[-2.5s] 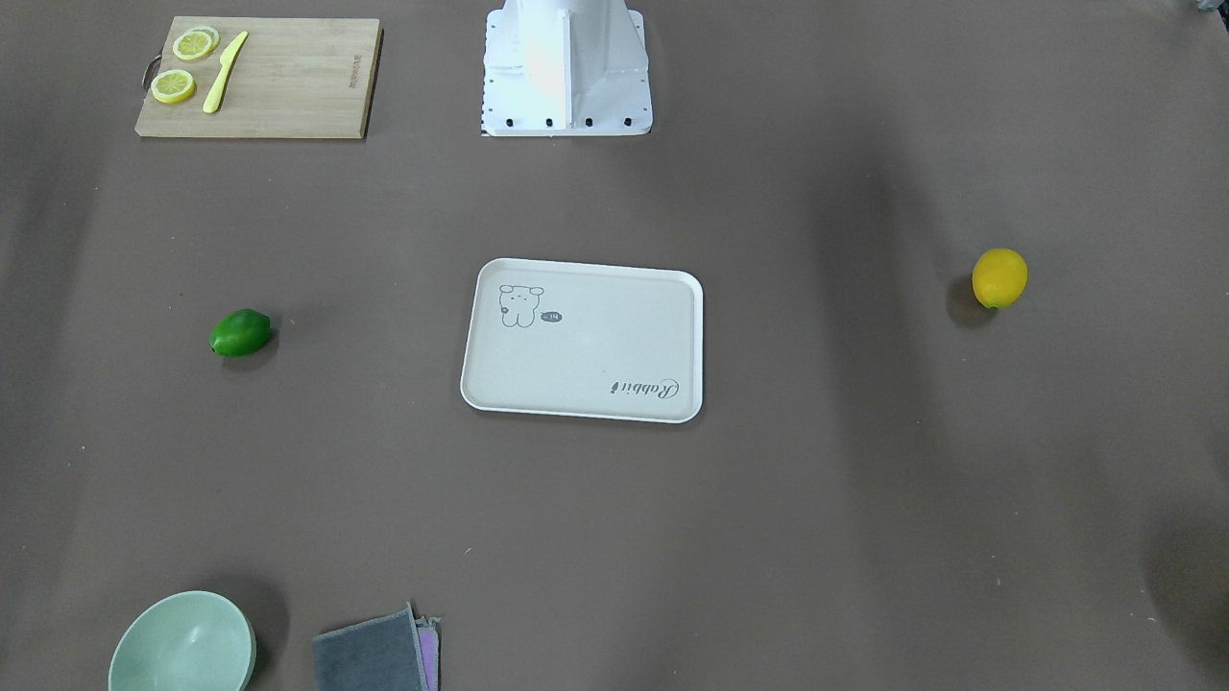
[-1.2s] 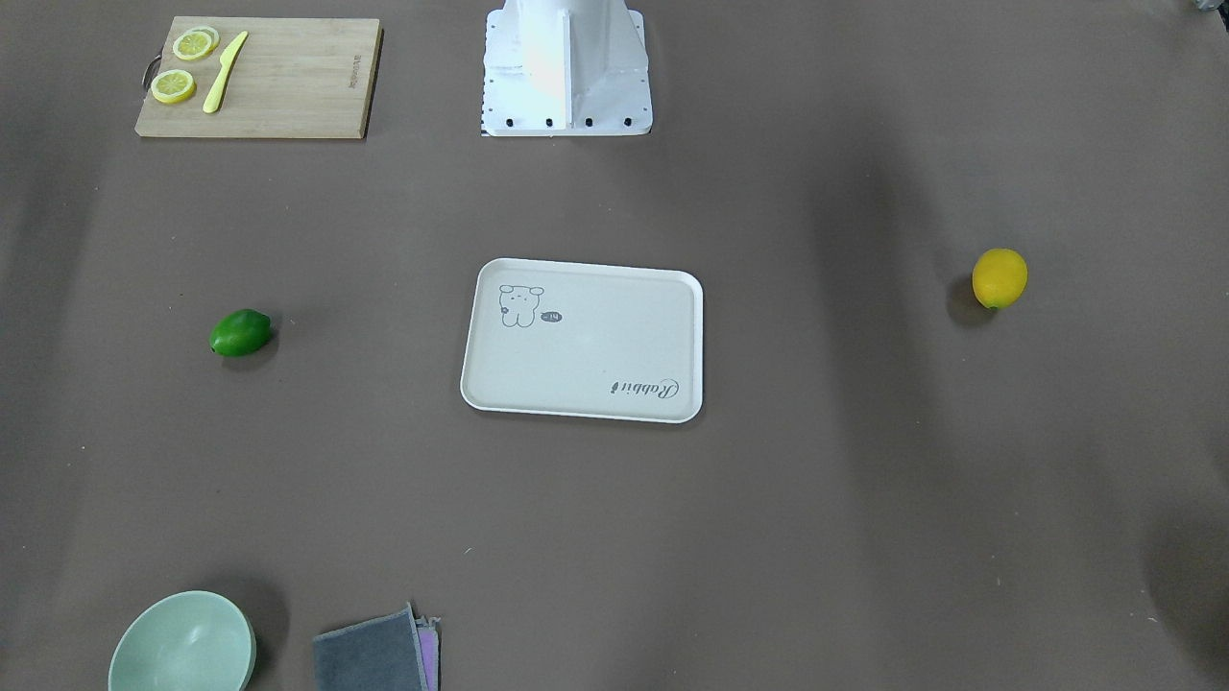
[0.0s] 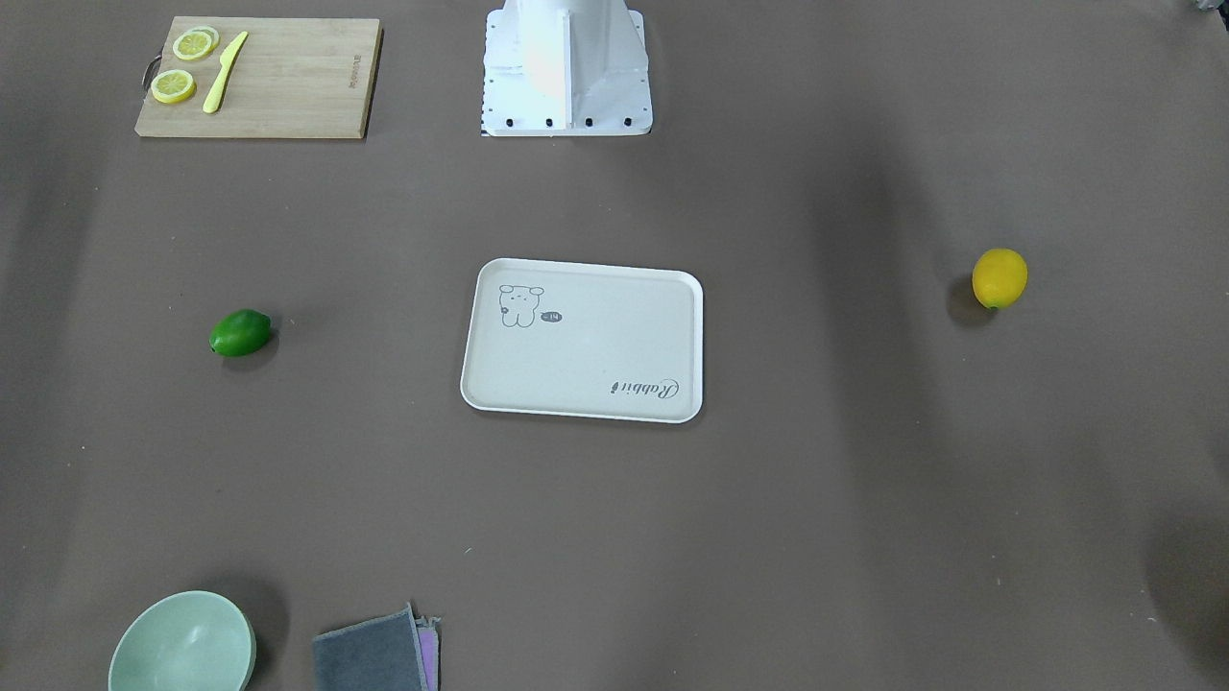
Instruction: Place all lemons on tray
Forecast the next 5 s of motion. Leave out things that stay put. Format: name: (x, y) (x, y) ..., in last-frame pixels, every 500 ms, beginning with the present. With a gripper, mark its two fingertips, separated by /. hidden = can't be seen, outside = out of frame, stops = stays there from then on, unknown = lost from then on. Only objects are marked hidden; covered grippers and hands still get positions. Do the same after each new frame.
robot's right gripper: outside outside outside outside outside outside outside (83, 282)/(9, 298) (204, 311)/(138, 307) (256, 327)/(196, 313) (269, 343)/(209, 327)

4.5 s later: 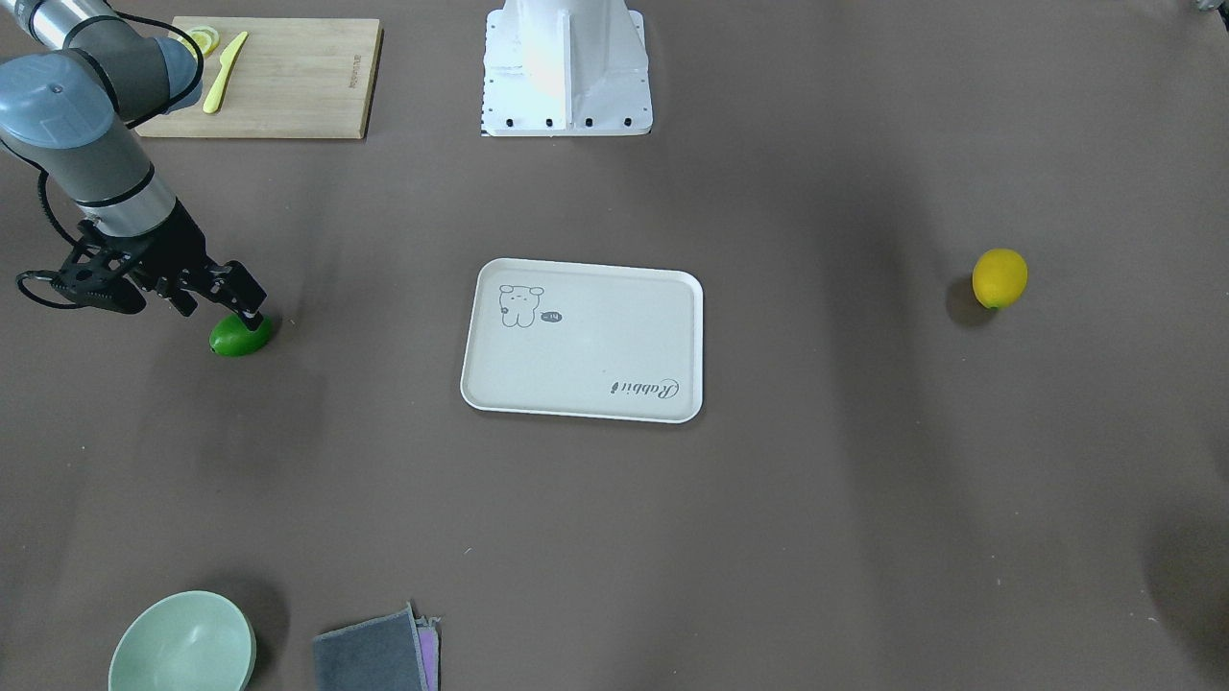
green lime: (240, 332) (242, 336) (249, 339) (314, 322) (379, 304) (428, 304) (467, 314) (502, 322) (510, 320) stops
robot's left gripper: outside outside outside outside outside/(1182, 308) (1156, 332)/(1088, 303) (1108, 332)/(1043, 303) (1054, 315)/(994, 289) (1047, 305)/(987, 283) (1035, 287)/(978, 264) (1019, 283)/(965, 261)
robot's right gripper: (258, 328)/(197, 314) (271, 345)/(211, 329) (270, 354)/(229, 343) (287, 323)/(251, 319) (393, 306)/(355, 309) (475, 315)/(435, 320) (521, 330)/(481, 335) (527, 337)/(488, 341) (539, 337)/(500, 342) stops

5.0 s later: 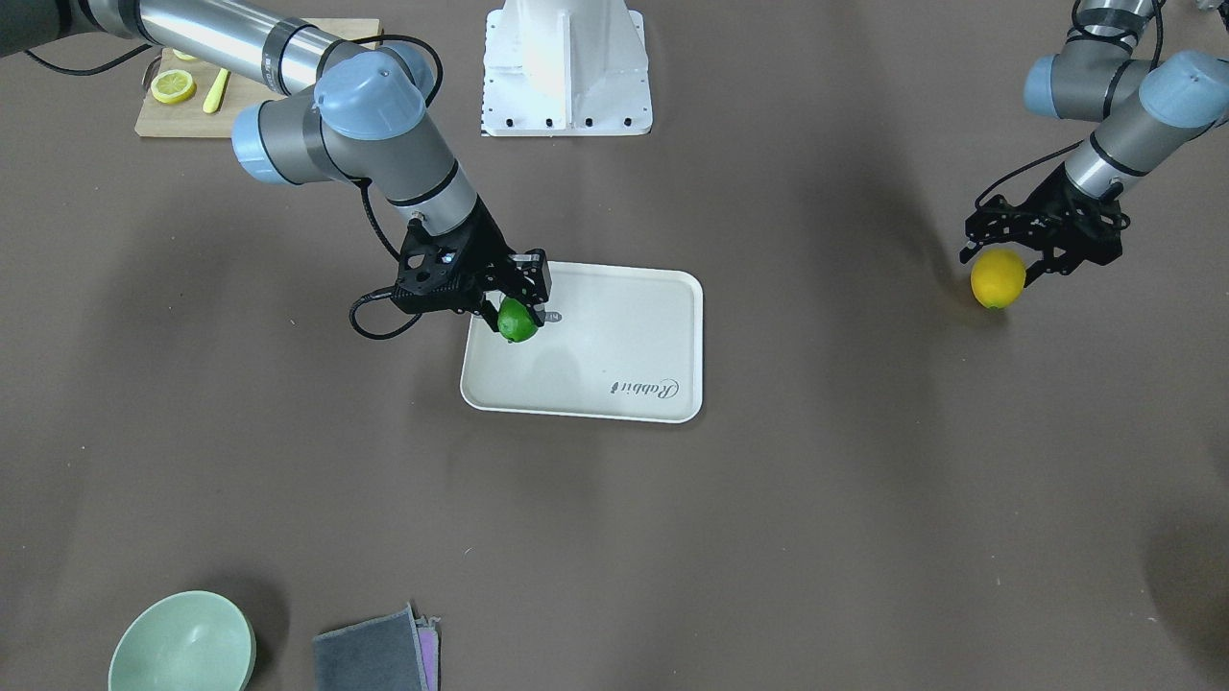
yellow lemon: (999, 278) (983, 273) (877, 289) (761, 308) (683, 318) (660, 315) (636, 312) (621, 311) stops
robot's left gripper: (1019, 283)/(965, 261) (1001, 281)/(961, 264) (915, 302)/(878, 288) (799, 323)/(759, 312) (674, 313)/(630, 305) (647, 315)/(603, 309) (683, 326)/(620, 316) (806, 346)/(733, 332) (1006, 338)/(925, 325) outside/(1164, 258) outside
robot's right gripper: (545, 332)/(506, 337) (549, 328)/(510, 332) (546, 333)/(508, 336) (547, 338)/(509, 340) (565, 339)/(502, 344) (531, 359)/(462, 363) (452, 381)/(378, 388) (305, 389)/(223, 413) (139, 410)/(47, 437) outside outside

